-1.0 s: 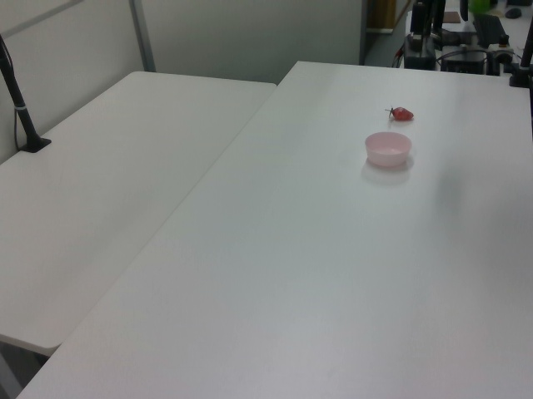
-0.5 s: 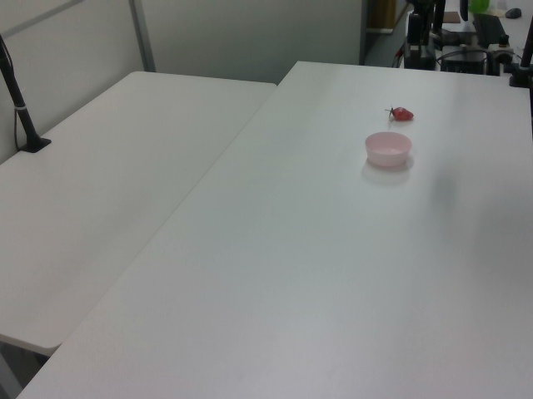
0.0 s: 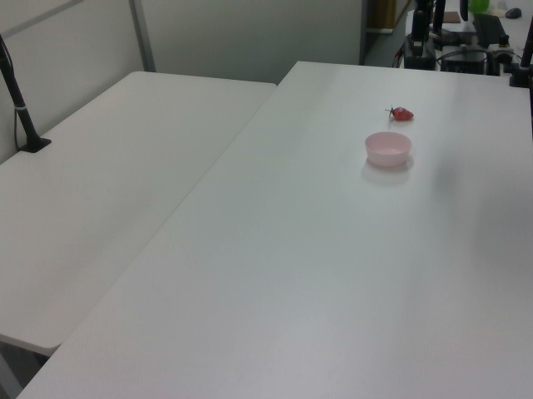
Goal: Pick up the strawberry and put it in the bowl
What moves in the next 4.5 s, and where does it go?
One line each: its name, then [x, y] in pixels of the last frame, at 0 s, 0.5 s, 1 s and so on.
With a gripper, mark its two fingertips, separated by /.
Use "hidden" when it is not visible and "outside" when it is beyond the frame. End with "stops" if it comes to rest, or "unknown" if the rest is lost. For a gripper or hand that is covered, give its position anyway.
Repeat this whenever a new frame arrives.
red strawberry: [401, 114] [401, 114] [401, 114] [401, 114] [400, 113] [397, 84] [379, 77] [384, 125] [387, 144] [389, 152]
gripper: [423, 42]/[417, 56] [421, 66]/[415, 84] [412, 99]/[411, 116] [407, 110]/[405, 123] [399, 114]/[397, 122] [393, 86]/[391, 94] [376, 74]/[375, 81] [379, 129]/[381, 137] [384, 123]/[385, 139] [410, 62]/[398, 78]

